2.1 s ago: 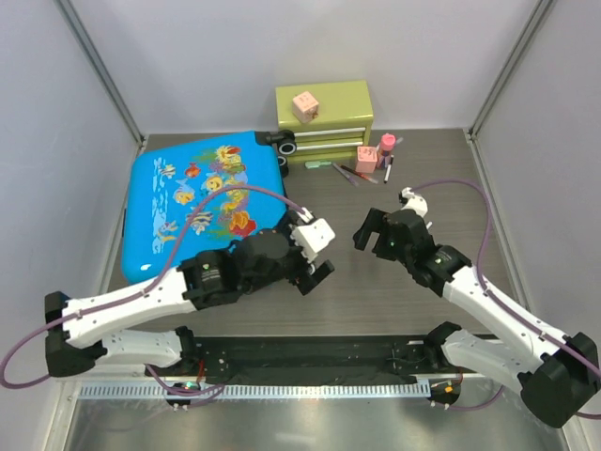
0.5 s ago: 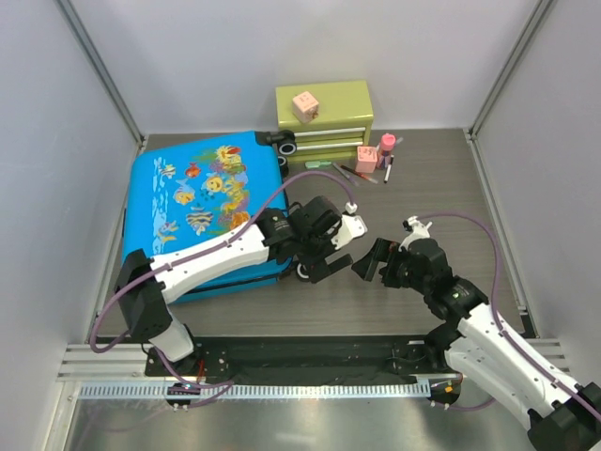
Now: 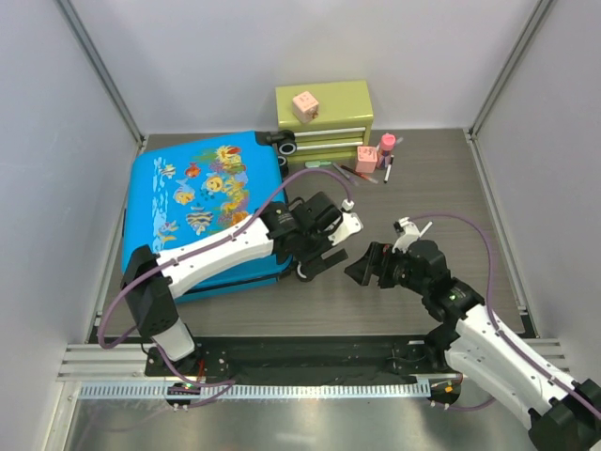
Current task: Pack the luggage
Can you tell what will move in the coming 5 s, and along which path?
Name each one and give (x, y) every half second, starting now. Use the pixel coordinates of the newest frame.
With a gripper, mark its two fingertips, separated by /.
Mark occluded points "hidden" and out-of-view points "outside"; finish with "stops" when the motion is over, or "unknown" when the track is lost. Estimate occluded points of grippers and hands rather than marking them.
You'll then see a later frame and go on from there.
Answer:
blue fish-print suitcase: (207, 212) (207, 213) (204, 214) (201, 214) (201, 214) (200, 214) (199, 214) (201, 216) (209, 222) (220, 226) (228, 228)
robot's left gripper: (302, 239)/(317, 269) (304, 242)/(312, 257) (300, 231)/(310, 246) (299, 230)/(309, 245) (298, 228)/(309, 241) (298, 227)/(309, 241) (297, 226)/(308, 239) (297, 226)/(308, 239) (292, 220)/(297, 224) (294, 218)/(299, 222) (324, 220)/(341, 240)
robot's right gripper: (346, 270)/(369, 269) (331, 283)/(351, 274) (305, 292)/(322, 278) (280, 290)/(296, 275) (266, 282)/(283, 269) (263, 279)/(278, 267) (272, 270)/(275, 268) (280, 268)/(281, 268) (301, 268)/(302, 268) (313, 267)/(313, 267) (317, 269)/(318, 269)

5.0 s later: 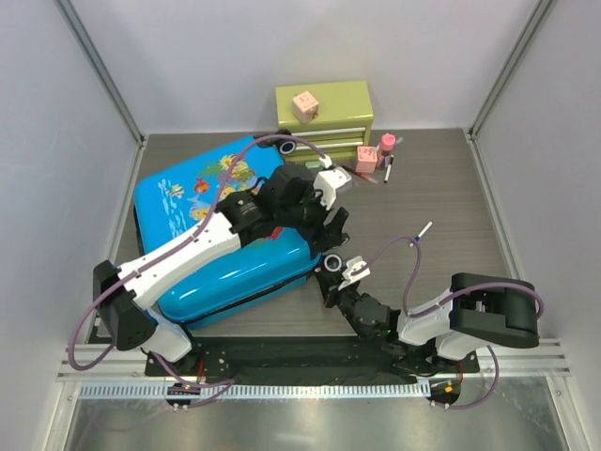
blue fish-print suitcase: (228, 228) (230, 229) (232, 229) (234, 229) (236, 230) (233, 230) (230, 230) (227, 230) (224, 231) (220, 232) (214, 234)
robot's left gripper: (324, 220)/(341, 240) (329, 219)/(348, 244) (336, 219)/(353, 243) (349, 231)/(356, 241) (347, 225)/(354, 237) (344, 228)/(351, 239) (341, 226)/(348, 238) (338, 229)/(344, 242) (334, 234)/(340, 247) (331, 240)/(336, 253) (325, 251)/(329, 264)
robot's right gripper: (317, 269)/(318, 269) (319, 270)/(319, 270) (320, 271)/(321, 271) (327, 273)/(328, 273) (332, 272)/(333, 272) (334, 264)/(334, 264) (334, 254)/(334, 254) (329, 250)/(330, 249) (324, 247)/(324, 247) (317, 240)/(318, 240) (307, 228)/(308, 228)

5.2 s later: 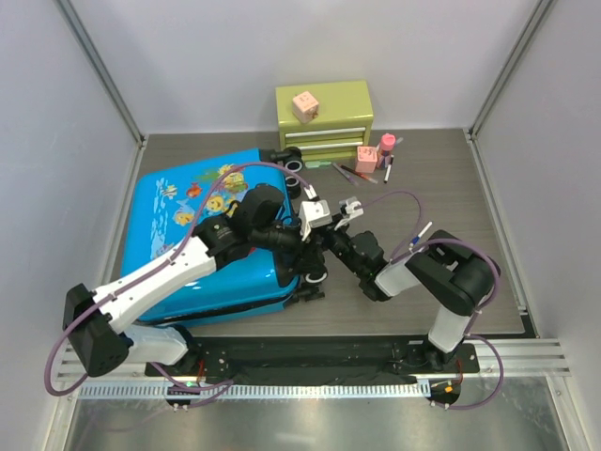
blue fish-print suitcase: (211, 235) (211, 239) (214, 242) (219, 243) (220, 243) (220, 243) (220, 243) (226, 242) (246, 237) (266, 233) (276, 230)
robot's left gripper: (322, 255)/(326, 268) (312, 275)/(312, 276) (298, 266)/(307, 282) (248, 221)/(282, 230) (217, 227)/(254, 229) (210, 230)/(247, 232) (207, 234)/(244, 235) (199, 241)/(237, 243) (194, 241)/(232, 241) (182, 248)/(221, 246) (184, 265)/(220, 257)
robot's right gripper: (304, 222)/(304, 222) (299, 205)/(299, 204) (315, 212)/(324, 211) (324, 186)/(356, 182) (301, 188)/(329, 172) (302, 195)/(328, 179) (301, 184)/(323, 171) (305, 182)/(318, 175) (339, 199)/(355, 196) (371, 216)/(389, 217) (381, 225)/(398, 228)

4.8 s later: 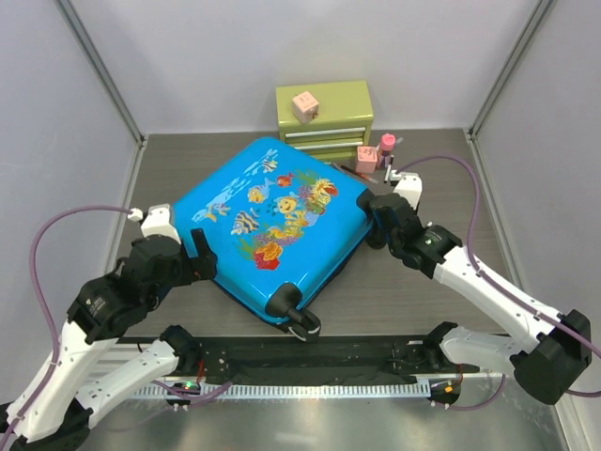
blue fish-print suitcase: (276, 230) (277, 230) (276, 229) (277, 226) (276, 224) (266, 225) (258, 222) (258, 222) (258, 222) (258, 222) (252, 220)
robot's left gripper: (178, 260)/(216, 255) (194, 255)/(228, 243) (182, 238)/(210, 220) (183, 222)/(212, 207) (180, 223)/(210, 210) (176, 226)/(208, 213) (171, 231)/(204, 217) (169, 236)/(201, 222) (166, 251)/(199, 238) stops
robot's right gripper: (380, 222)/(398, 224) (378, 227)/(396, 229) (359, 279)/(359, 279) (338, 291)/(338, 291) (294, 314)/(294, 313) (240, 317)/(241, 317) (212, 304)/(221, 296) (322, 277)/(353, 263) (340, 283)/(375, 269) (335, 279)/(364, 267) (324, 282)/(349, 270)

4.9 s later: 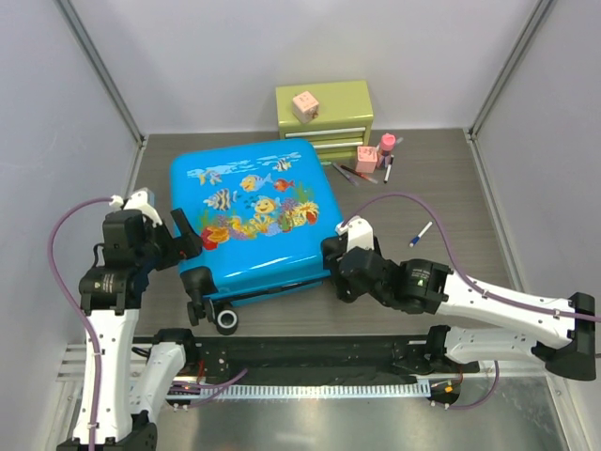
blue fish-print suitcase: (258, 222) (237, 215) (221, 206) (214, 202) stops
robot's left gripper: (167, 251)/(201, 239) (166, 244)/(200, 232) (173, 246)/(205, 236) (197, 268)/(223, 262) (207, 267)/(229, 261) (221, 253)/(244, 249) (251, 266)/(275, 268) (250, 274)/(271, 275) (247, 279)/(268, 280) (254, 274)/(275, 275) (257, 271)/(276, 271)
robot's right gripper: (334, 279)/(359, 267) (293, 284)/(317, 274) (271, 265)/(295, 258) (264, 257)/(287, 251) (263, 249)/(287, 243) (268, 244)/(290, 239) (274, 236)/(293, 232) (280, 221)/(282, 221) (275, 257)/(297, 249) (270, 264)/(296, 255) (274, 256)/(293, 252)

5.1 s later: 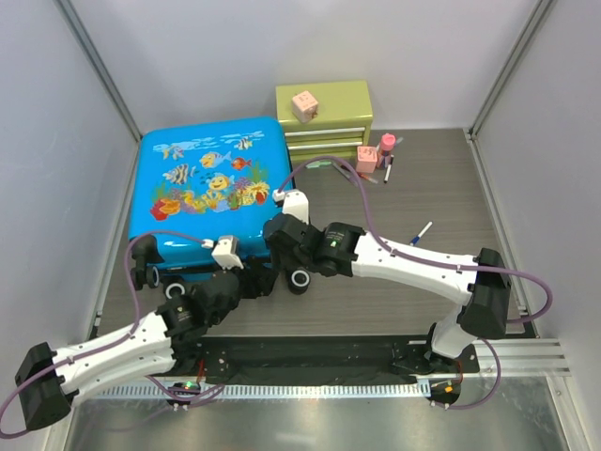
robot's left gripper: (258, 270)/(276, 269) (266, 272)/(281, 272) (266, 265)/(278, 265) (265, 262)/(273, 262) (270, 260)/(271, 260) (277, 262)/(277, 262) (278, 264)/(280, 265) (254, 262)/(280, 269) (279, 262)/(311, 272) (267, 262)/(300, 266) (274, 258)/(305, 259)
robot's right gripper: (274, 256)/(293, 252) (273, 255)/(293, 250) (273, 255)/(293, 250) (271, 258)/(291, 253) (270, 258)/(290, 253) (271, 257)/(291, 252) (272, 256)/(292, 252) (297, 240)/(334, 234) (325, 260)/(360, 253) (332, 279)/(364, 270) (324, 279)/(352, 268)

